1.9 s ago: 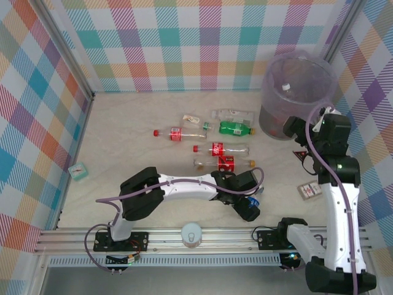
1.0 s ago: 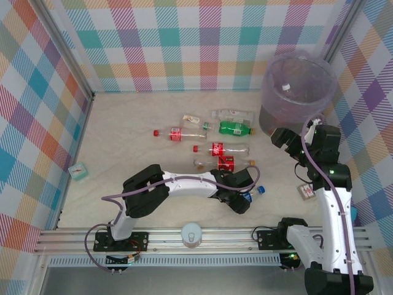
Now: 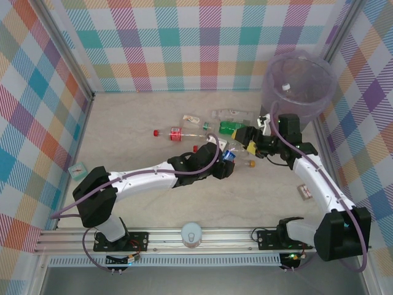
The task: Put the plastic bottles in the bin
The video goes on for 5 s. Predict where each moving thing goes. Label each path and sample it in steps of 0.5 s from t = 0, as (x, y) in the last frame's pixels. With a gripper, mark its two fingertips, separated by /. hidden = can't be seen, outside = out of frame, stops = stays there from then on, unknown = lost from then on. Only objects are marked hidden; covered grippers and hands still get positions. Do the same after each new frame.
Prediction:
clear bottle with blue label and cap: (227, 158) (229, 156) (230, 156) (232, 155) (254, 112) (290, 68) (284, 88) (285, 97) (286, 104) stops
clear bottle with white cap: (283, 103) (283, 103) (283, 103) (283, 103) hidden (283, 103) (284, 104) (290, 105) (299, 104) (303, 103) (303, 103)
robot's left gripper: (218, 159)/(230, 164) (221, 155)/(234, 160) (222, 157)/(234, 162) (218, 154)/(238, 162) (204, 153)/(225, 160) (197, 158)/(219, 163) (195, 160)/(216, 164) (194, 161)/(216, 165) (195, 158)/(217, 163) (199, 145)/(218, 156) (203, 153)/(216, 169)
robot's right gripper: (233, 137)/(243, 146) (230, 137)/(238, 146) (230, 142)/(235, 147) (231, 143)/(237, 149) (253, 98)/(265, 100) (288, 51)/(304, 52) (281, 73)/(294, 75) (278, 88)/(290, 91) (282, 79)/(302, 83) (284, 82)/(306, 87) (273, 123)/(291, 129)

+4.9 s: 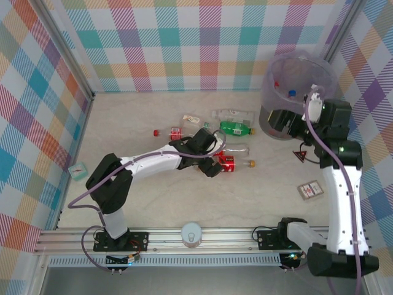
red-label bottle with yellow cap: (223, 163) (223, 164) (225, 163) (227, 161) (226, 157) (227, 156) (229, 155) (244, 138) (300, 86) (312, 88) (309, 93)
cola bottle with red cap: (222, 149) (222, 147) (222, 147) (222, 147) (223, 151) (224, 157) (225, 162) (225, 164) (226, 167) stops
robot's left gripper: (203, 151)/(217, 167) (205, 160)/(216, 174) (206, 168)/(214, 179) (208, 166)/(215, 177) (207, 163)/(216, 173) (211, 165)/(220, 174) (211, 166)/(220, 175) (207, 154)/(224, 167) (200, 153)/(218, 165) stops
robot's right gripper: (272, 116)/(291, 122) (267, 137)/(284, 145) (266, 137)/(280, 147) (267, 138)/(282, 148) (258, 136)/(269, 146) (234, 138)/(243, 146) (235, 138)/(241, 143) (246, 118)/(253, 122) (312, 54)/(325, 58) (321, 67)/(334, 69) (314, 77)/(325, 78)

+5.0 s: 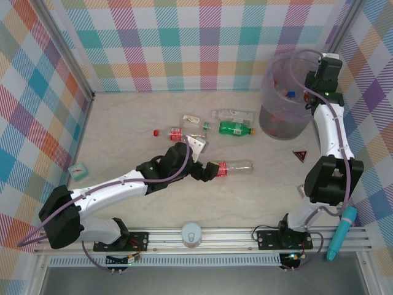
red-label bottle with yellow cap: (309, 93) (306, 91) (303, 86) (301, 82) stops
cola bottle with red cap: (226, 168) (226, 168) (226, 168) (226, 168) (225, 164) (225, 162) (226, 160) (227, 151) (232, 157) (244, 149) (283, 106)
robot's left gripper: (198, 154)/(217, 165) (198, 155)/(217, 166) (199, 158)/(217, 169) (206, 150)/(223, 164) (209, 154)/(222, 170) (208, 165)/(216, 176) (209, 163)/(216, 172) (212, 160)/(220, 167) (219, 166)/(227, 174) (216, 155)/(232, 170) (200, 152)/(219, 165)
robot's right gripper: (314, 77)/(326, 78) (302, 76)/(321, 79) (298, 70)/(321, 75) (287, 91)/(305, 100) (275, 126)/(291, 136) (272, 134)/(286, 146) (264, 148)/(275, 161) (239, 141)/(250, 151) (239, 139)/(246, 145) (246, 143)/(255, 148) (298, 79)/(316, 82)

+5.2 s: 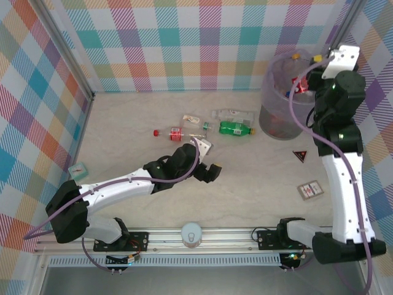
cola bottle with red cap: (306, 81) (305, 81) (304, 81) (297, 89) (294, 92) (292, 95) stops
cola bottle with red cap: (181, 134) (181, 134) (181, 134) (181, 134) (181, 134) (181, 134) (181, 134) (180, 136) (181, 138) (187, 141) (195, 147)
robot's left gripper: (199, 154)/(218, 166) (191, 158)/(211, 170) (190, 158)/(210, 170) (190, 159)/(210, 171) (191, 160)/(211, 171) (179, 141)/(201, 146) (161, 139)/(177, 128) (168, 142)/(177, 128) (169, 142)/(175, 131) (178, 130)/(186, 124) (200, 130)/(207, 136)
robot's right gripper: (321, 57)/(343, 60) (314, 52)/(333, 50) (308, 58)/(325, 54) (299, 79)/(315, 76) (292, 75)/(316, 73) (298, 66)/(327, 70) (276, 109)/(298, 115) (274, 127)/(294, 132) (272, 133)/(292, 139) (266, 136)/(284, 142) (241, 132)/(256, 137)

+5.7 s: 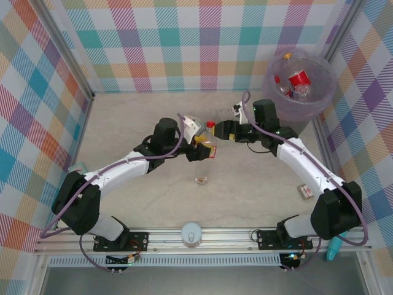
cola bottle with red cap: (206, 154) (208, 154) (209, 154) (211, 147) (251, 80) (277, 69) (281, 79) (281, 84) stops
robot's left gripper: (207, 141)/(213, 149) (210, 141)/(216, 149) (210, 140)/(217, 147) (203, 129)/(218, 141) (174, 130)/(194, 130) (168, 140)/(187, 134) (167, 143)/(186, 137) (167, 144)/(186, 138) (168, 145)/(187, 139) (175, 137)/(191, 126) (178, 137)/(190, 124)
robot's right gripper: (212, 132)/(222, 134) (207, 132)/(214, 134) (209, 130)/(214, 131) (213, 123)/(218, 123) (255, 60)/(263, 59) (287, 34)/(296, 33) (286, 57)/(294, 57) (281, 74)/(289, 74) (275, 76)/(291, 76) (282, 63)/(309, 64) (274, 110)/(298, 113)

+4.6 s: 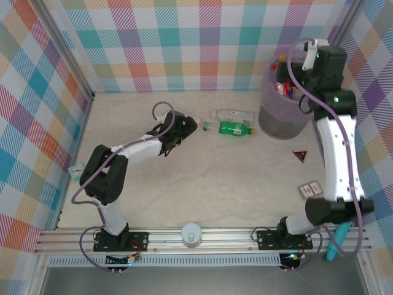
small clear bottle with green neck band: (196, 124) (196, 119) (196, 119) (196, 119) (198, 119) (198, 119) (196, 118) (190, 121) (195, 126) (203, 132) (210, 138)
robot's left gripper: (176, 136)/(191, 124) (179, 136)/(191, 122) (182, 132)/(193, 118) (183, 130)/(197, 118) (191, 129)/(209, 124) (190, 131)/(205, 128) (191, 128)/(199, 127) (187, 133)/(194, 133) (189, 145)/(196, 146) (199, 154)/(206, 156) (205, 152)/(211, 155)
robot's right gripper: (284, 66)/(311, 68) (273, 117)/(296, 120) (268, 143)/(289, 148) (265, 149)/(286, 154) (265, 151)/(285, 156) (265, 151)/(285, 156) (265, 151)/(285, 156) (261, 142)/(280, 148) (232, 123)/(248, 128) (205, 125)/(219, 130) (209, 130)/(217, 132)

